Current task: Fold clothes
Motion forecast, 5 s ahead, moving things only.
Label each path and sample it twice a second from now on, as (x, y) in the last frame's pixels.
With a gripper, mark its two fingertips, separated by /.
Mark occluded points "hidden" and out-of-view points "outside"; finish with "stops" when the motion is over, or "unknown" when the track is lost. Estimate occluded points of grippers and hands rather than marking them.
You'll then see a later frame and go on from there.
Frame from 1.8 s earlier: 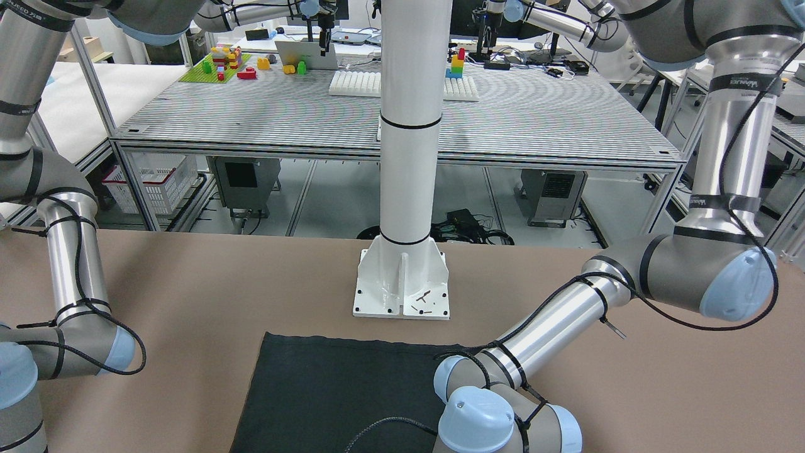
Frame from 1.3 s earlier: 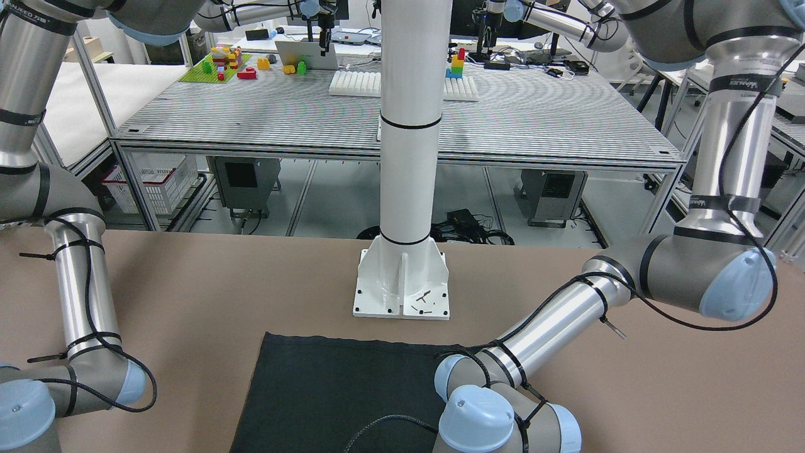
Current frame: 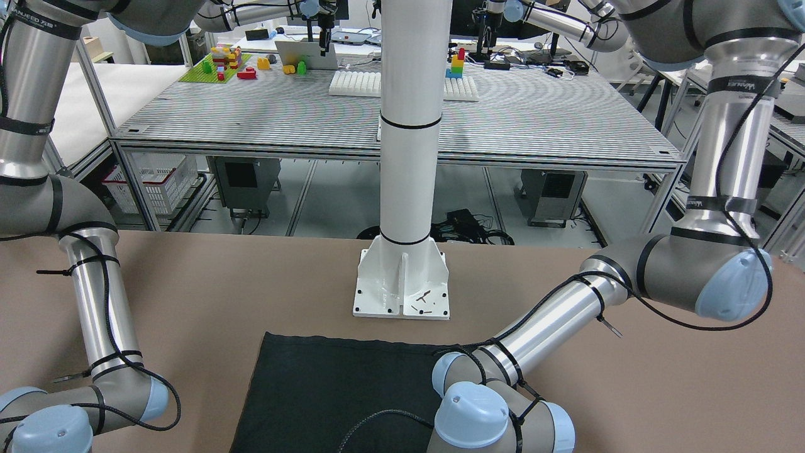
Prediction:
left gripper: outside outside outside outside outside outside outside outside (263, 395)/(299, 403) (262, 358)/(290, 362) (257, 349)/(285, 353)
right gripper: outside outside outside outside outside outside outside outside (475, 423)/(515, 433) (495, 360)/(526, 375) (496, 353)/(522, 364)

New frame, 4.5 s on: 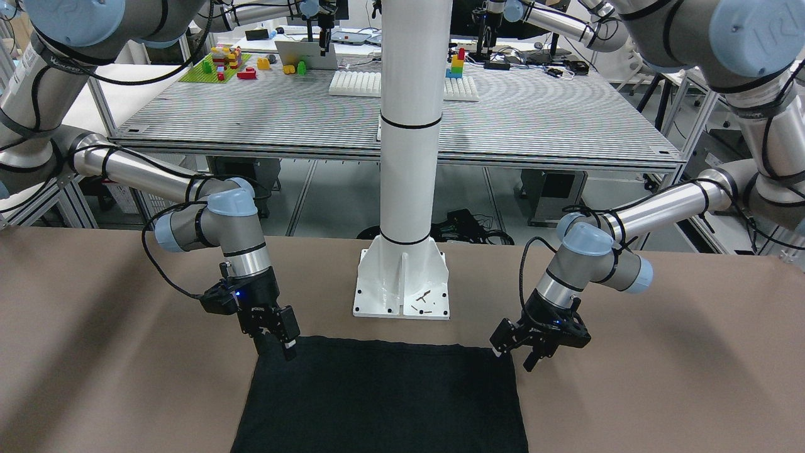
left gripper: (262, 355)/(289, 359) (257, 349)/(285, 352) (252, 342)/(280, 345) (249, 338)/(277, 341) (249, 338)/(277, 341) (250, 338)/(276, 341) (253, 338)/(275, 340) (255, 338)/(274, 340) (260, 340)/(272, 341) (266, 339)/(271, 339) (270, 323)/(275, 323)
right gripper: (497, 355)/(527, 370) (496, 352)/(521, 363) (496, 350)/(516, 357) (497, 349)/(511, 353) (502, 351)/(509, 353) (504, 352)/(508, 353) (503, 351)/(507, 352) (502, 349)/(506, 351) (502, 349)/(506, 350) (500, 344)/(504, 346) (495, 331)/(499, 333)

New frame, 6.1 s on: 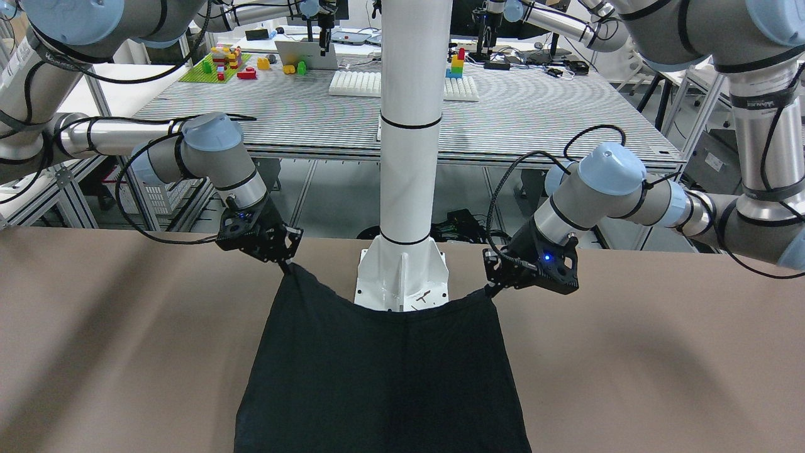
black T-shirt: (381, 377) (381, 356) (376, 362) (365, 387) (351, 405) (344, 415) (346, 418) stops
left gripper: (284, 271)/(289, 271) (287, 242)/(292, 242) (263, 256)/(268, 256) (221, 300)/(226, 300) (199, 347)/(205, 347) (192, 387)/(198, 387) (176, 402)/(199, 406) (157, 408)/(203, 418) (156, 407)/(206, 418) stops
right gripper: (487, 291)/(491, 294) (495, 263)/(498, 267) (500, 295)/(504, 299) (503, 370)/(509, 373) (505, 435)/(512, 439) outside outside outside outside (506, 429)/(546, 448) (510, 434)/(541, 448)

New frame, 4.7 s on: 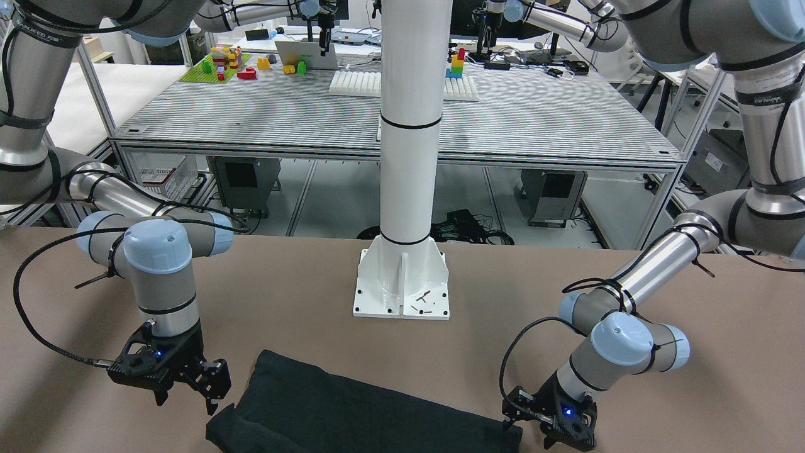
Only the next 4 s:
black T-shirt: (352, 418) (350, 417) (347, 417) (351, 415) (363, 413) (375, 416) (386, 420) stops
left gripper: (160, 404)/(210, 414) (160, 404)/(210, 414) (160, 404)/(210, 414) (160, 404)/(210, 414) (163, 405)/(213, 415) (172, 406)/(221, 417) (181, 408)/(229, 419) (207, 414)/(249, 429) (247, 423)/(278, 445)
right gripper: (506, 429)/(546, 448) (512, 436)/(539, 448) (519, 442)/(532, 449) (523, 447)/(528, 449) outside outside outside outside outside

